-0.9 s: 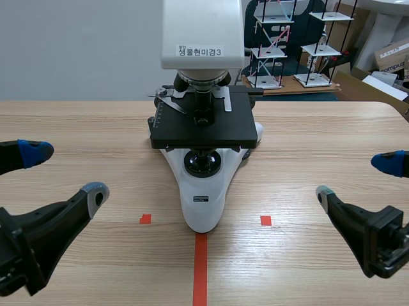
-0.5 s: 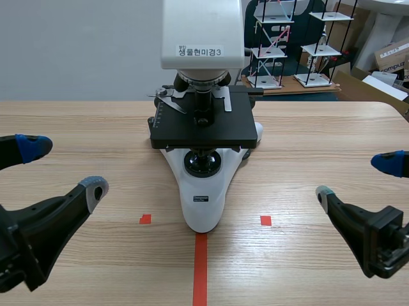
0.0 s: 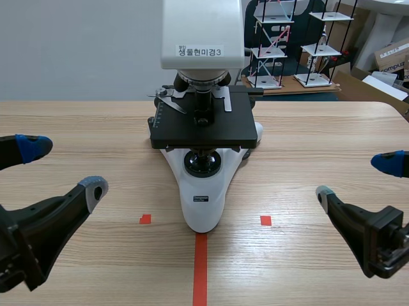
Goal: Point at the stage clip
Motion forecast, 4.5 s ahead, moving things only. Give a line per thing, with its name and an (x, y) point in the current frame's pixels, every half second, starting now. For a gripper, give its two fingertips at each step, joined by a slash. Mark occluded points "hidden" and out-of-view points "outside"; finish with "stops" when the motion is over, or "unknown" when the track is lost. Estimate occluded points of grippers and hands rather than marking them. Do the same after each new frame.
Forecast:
robot's left gripper: (55, 149)/(99, 180) (76, 141)/(76, 141) (95, 98)/(95, 98) (119, 84)/(119, 84) (141, 95)/(141, 95) stops

